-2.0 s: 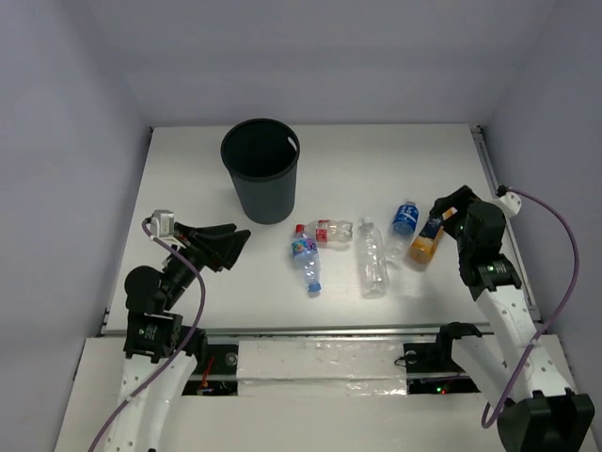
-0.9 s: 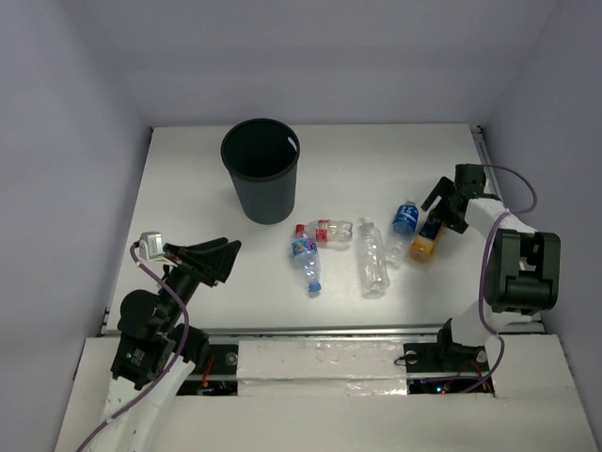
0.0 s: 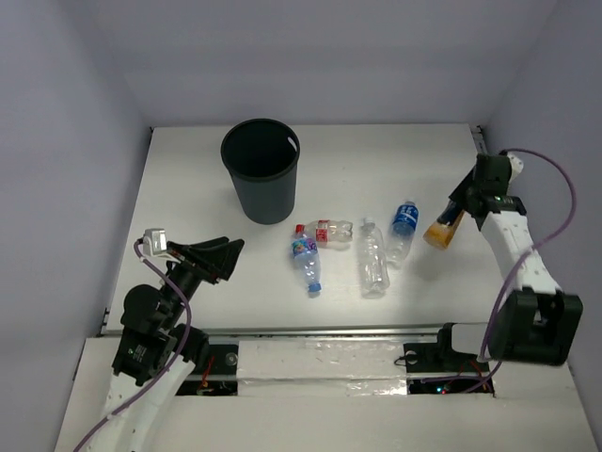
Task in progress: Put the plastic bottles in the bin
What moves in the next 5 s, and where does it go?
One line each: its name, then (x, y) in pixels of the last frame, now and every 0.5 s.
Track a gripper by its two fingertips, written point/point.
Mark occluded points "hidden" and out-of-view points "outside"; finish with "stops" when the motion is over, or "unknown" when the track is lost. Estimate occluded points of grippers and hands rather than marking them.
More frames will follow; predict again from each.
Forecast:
orange drink bottle: (451, 216) (363, 144) (285, 99) (263, 147) (252, 171) (257, 169) (264, 166) (264, 166) hidden hidden hidden
small bottle with blue cap: (307, 262) (307, 262) (307, 262) (307, 262) (308, 262) (306, 261) (302, 261) (281, 209) (248, 143) (241, 149) hidden
left gripper: (228, 238)/(244, 241) (239, 234)/(253, 236) (269, 238)/(297, 259) (282, 237)/(305, 259) (293, 229)/(312, 255) (293, 223)/(309, 252) (287, 221)/(302, 250) (257, 180)/(279, 201) (231, 129)/(254, 136) (223, 120)/(281, 122) (242, 120)/(298, 112)
right gripper: (450, 197)/(467, 210) (357, 126)/(369, 145) (277, 84)/(292, 100) (251, 113)/(270, 127) (279, 130)/(296, 154) (301, 175)/(320, 200) (309, 203)/(331, 229) (325, 196)/(342, 224) (334, 192)/(348, 221) (340, 190)/(350, 218) (358, 190)/(367, 216)

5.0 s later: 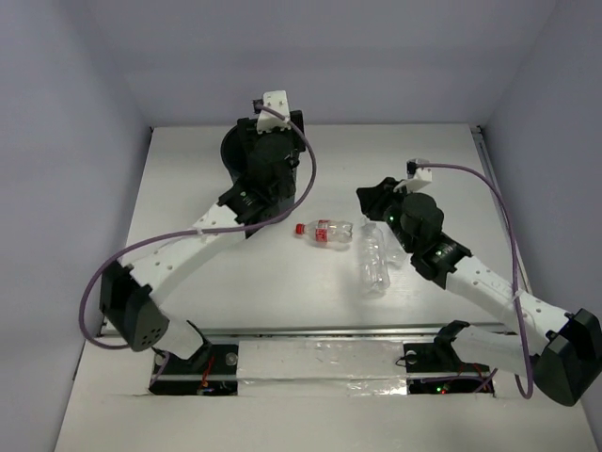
blue-label bottle with white cap: (402, 234) (402, 234) (402, 234) (403, 231) (404, 229) (416, 215) (420, 201) (428, 178) (335, 102) (279, 99) (262, 141)
clear unlabelled bottle: (373, 259) (373, 259) (373, 259) (373, 259) (373, 259) (373, 258) (376, 258) (379, 259) (339, 253) (303, 252) (284, 239)
left gripper: (242, 120)/(298, 112) (303, 213)/(337, 220) (300, 222)/(342, 228) (301, 226)/(344, 234) (317, 231)/(355, 241) (331, 235)/(372, 244) (344, 237)/(383, 244) (355, 247)/(382, 255) (322, 253)/(348, 270) (285, 253)/(314, 266) (270, 244)/(298, 253)
right gripper: (357, 190)/(367, 216) (382, 184)/(391, 203) (384, 212)/(407, 226) (387, 213)/(412, 225) (391, 213)/(415, 222) (404, 208)/(427, 215) (410, 197)/(430, 179) (416, 176)/(439, 166) (323, 105)/(347, 97) (268, 99)/(290, 85) (256, 119)/(277, 111)

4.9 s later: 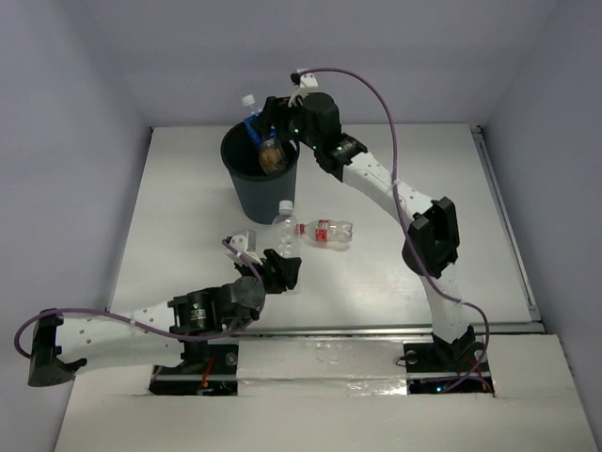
blue-label bottle with white cap: (263, 137) (255, 159) (255, 159) (254, 159) (254, 159) hidden (254, 159) stops
clear unlabelled bottle: (287, 248) (273, 204) (241, 126) (256, 120) (265, 129) (268, 132) stops
cola bottle with red cap: (325, 231) (325, 231) (325, 231) (325, 231) (325, 231) (325, 231) (325, 231) (325, 231) (328, 236) (331, 241) (335, 246)
left gripper: (272, 250)/(300, 261) (262, 218)/(290, 223) (229, 148)/(261, 142) (247, 135)/(277, 130) (251, 135)/(294, 126) (217, 127)/(280, 108) (218, 174)/(256, 164) (220, 208)/(241, 203) (220, 217)/(238, 211) stops
right gripper: (253, 123)/(274, 106) (270, 103)/(289, 129) (308, 144)/(326, 173) (332, 165)/(351, 198) (333, 173)/(353, 205) (330, 176)/(347, 203) (326, 207)/(341, 218) (317, 227)/(334, 222) (313, 235)/(329, 224) stops

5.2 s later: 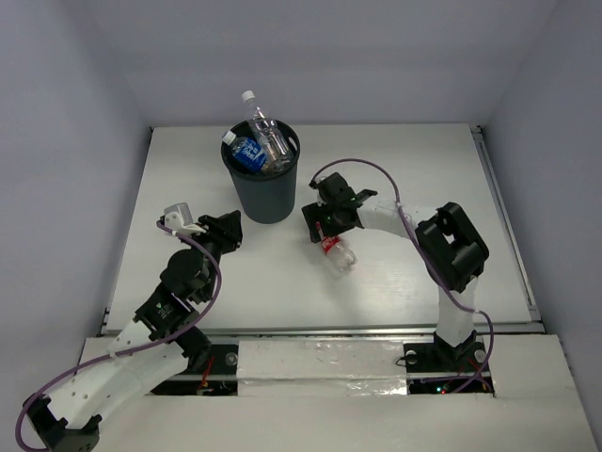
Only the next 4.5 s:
clear unlabelled bottle: (269, 133) (269, 133) (269, 133) (266, 133) (255, 131) (254, 133) (258, 132) stops
cola bottle with red cap: (336, 249) (334, 246) (327, 168) (282, 117) (282, 138) (278, 150) stops
right gripper: (314, 241)/(331, 232) (319, 236)/(336, 232) (310, 147)/(332, 167) (269, 95)/(286, 116) (265, 117)/(283, 137) (267, 135)/(282, 152) (269, 148)/(288, 141) (271, 118)/(280, 146) (382, 153)/(383, 187) (452, 187)/(450, 218)

